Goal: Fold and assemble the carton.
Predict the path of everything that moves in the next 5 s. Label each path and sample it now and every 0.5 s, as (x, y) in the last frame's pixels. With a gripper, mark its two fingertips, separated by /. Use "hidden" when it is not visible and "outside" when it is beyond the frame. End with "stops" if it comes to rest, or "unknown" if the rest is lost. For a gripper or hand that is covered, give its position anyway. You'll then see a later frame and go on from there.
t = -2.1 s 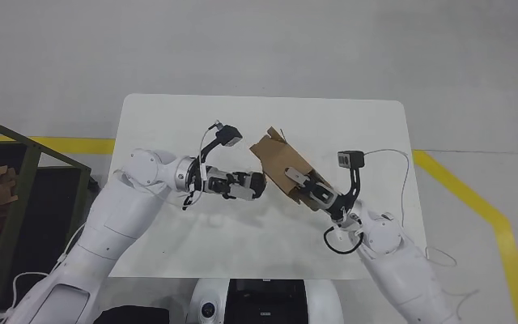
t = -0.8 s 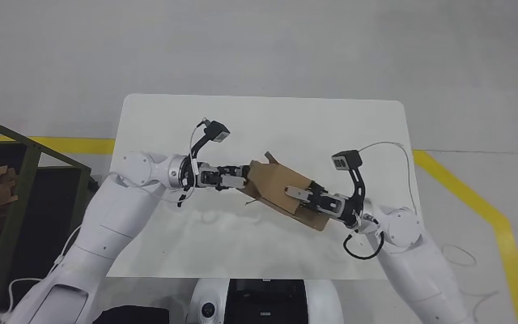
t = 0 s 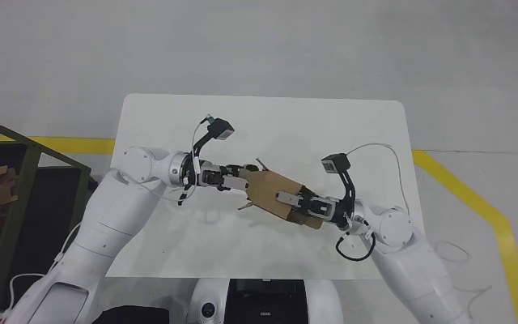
brown cardboard carton: (280, 197) (278, 197) (280, 196) (284, 193) (293, 188) (299, 184) stops
robot's left gripper: (260, 179)/(247, 186) (261, 179)/(248, 186) (262, 180)/(249, 188) (257, 177)/(243, 184) (248, 167)/(237, 178) (238, 162)/(228, 171) (240, 152)/(231, 166) (237, 141)/(239, 176) (240, 147)/(243, 188) (240, 145)/(246, 192) (239, 152)/(248, 197)
robot's right gripper: (276, 195)/(276, 195) (274, 195)/(274, 195) (274, 194)/(274, 194) (283, 189)/(283, 189) (292, 185)/(291, 185) (300, 176)/(300, 176) stops

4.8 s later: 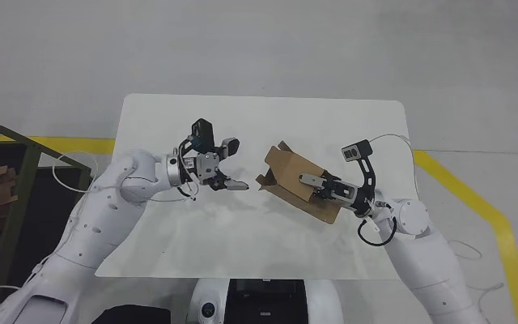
brown cardboard carton: (299, 183) (299, 183) (299, 183) (299, 183) (299, 184) (295, 187) (293, 194) (292, 199) (291, 204) (290, 206) (290, 209)
robot's left gripper: (239, 143)/(248, 190) (245, 158)/(250, 207) (253, 166)/(251, 222) (266, 170)/(259, 229) (270, 167)/(261, 227) (270, 168)/(261, 227) (276, 184)/(270, 218) (274, 186)/(268, 219) (271, 192)/(264, 223) (266, 193)/(258, 224) (271, 201)/(262, 226)
robot's right gripper: (300, 176)/(300, 176) (300, 176)/(300, 176) (300, 176)/(300, 176) (300, 176)/(300, 176) (297, 176)/(297, 176) (292, 181)/(292, 181) (289, 188)/(288, 188) (290, 191)/(290, 191) (288, 199)/(288, 199) (287, 203)/(287, 203) (286, 206)/(286, 206)

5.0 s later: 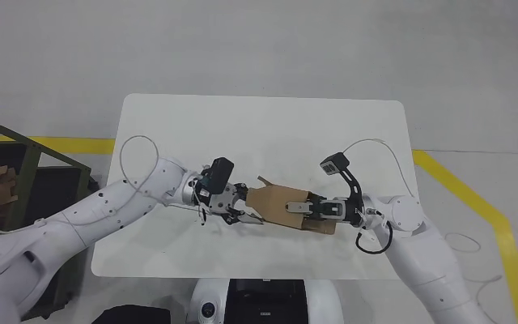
brown cardboard carton: (290, 209) (290, 210) (290, 210) (290, 210) (291, 208) (293, 208) (291, 213) (283, 219) (285, 212) stops
robot's left gripper: (271, 201)/(262, 226) (272, 203)/(265, 224) (271, 199)/(264, 221) (274, 200)/(269, 218) (276, 204)/(271, 222) (264, 182)/(261, 203) (243, 144)/(245, 196) (246, 134)/(253, 181) (254, 145)/(256, 191) (265, 158)/(264, 208) (269, 158)/(268, 208)
robot's right gripper: (286, 206)/(286, 206) (286, 208)/(286, 208) (286, 210)/(286, 210) (286, 209)/(286, 209) (288, 206)/(288, 206) (293, 203)/(293, 203) (290, 210)/(290, 210) (279, 220)/(279, 220) (283, 210)/(282, 209) (282, 211)/(282, 211) (280, 214)/(280, 214)

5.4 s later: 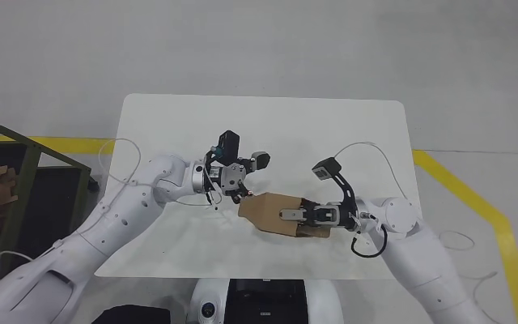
brown cardboard carton: (282, 215) (287, 212) (292, 206) (291, 206) (291, 203) (295, 197) (286, 204) (284, 206) (285, 209) (286, 211) (287, 213)
robot's left gripper: (269, 157)/(269, 208) (267, 155)/(267, 205) (253, 150)/(255, 202) (262, 157)/(263, 208) (267, 157)/(267, 208) (237, 140)/(241, 195) (240, 137)/(250, 190) (240, 139)/(252, 190) (244, 144)/(256, 195) (244, 141)/(255, 190) (250, 148)/(258, 197)
robot's right gripper: (280, 214)/(280, 214) (284, 207)/(284, 207) (291, 200)/(290, 200) (287, 203)/(287, 203) (288, 200)/(288, 200) (291, 192)/(291, 192) (281, 200)/(281, 200) (281, 202)/(281, 202) (279, 205)/(279, 205) (277, 209)/(277, 209) (275, 210)/(275, 210)

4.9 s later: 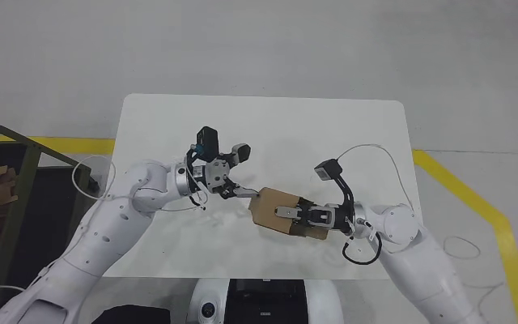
brown cardboard carton: (287, 213) (289, 213) (291, 215) (291, 211) (291, 208) (288, 205) (279, 201) (270, 198) (270, 198) (271, 198) (274, 197)
robot's left gripper: (250, 149)/(258, 197) (253, 154)/(259, 204) (257, 158)/(263, 208) (262, 159)/(266, 211) (252, 152)/(260, 202) (232, 158)/(241, 205) (222, 166)/(231, 212) (231, 172)/(237, 220) (242, 172)/(246, 219) (251, 172)/(254, 218) (251, 172)/(255, 218)
robot's right gripper: (275, 210)/(275, 210) (277, 209)/(277, 209) (278, 211)/(278, 211) (277, 212)/(277, 212) (279, 208)/(279, 208) (271, 196)/(271, 196) (256, 196)/(256, 196) (257, 189)/(262, 196) (277, 193)/(278, 198) (294, 207)/(292, 203) (295, 206)/(293, 202)

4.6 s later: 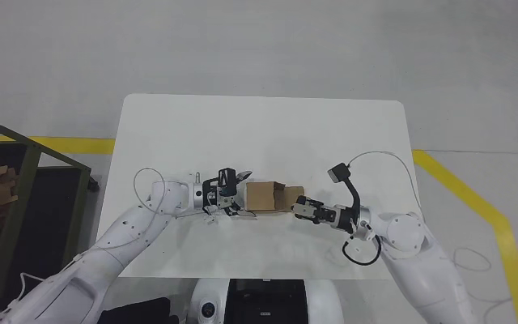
robot's left gripper: (251, 172)/(255, 218) (252, 172)/(257, 218) (256, 173)/(263, 218) (256, 170)/(262, 215) (262, 167)/(264, 213) (267, 168)/(267, 213) stops
robot's right gripper: (294, 208)/(292, 204) (295, 206)/(293, 202) (295, 206)/(293, 202) (295, 206)/(293, 202) (295, 206)/(293, 202) (294, 206)/(292, 202) (287, 202)/(287, 202) (294, 210)/(294, 210) (286, 208)/(286, 208) (276, 200)/(276, 200) (274, 197)/(274, 197)

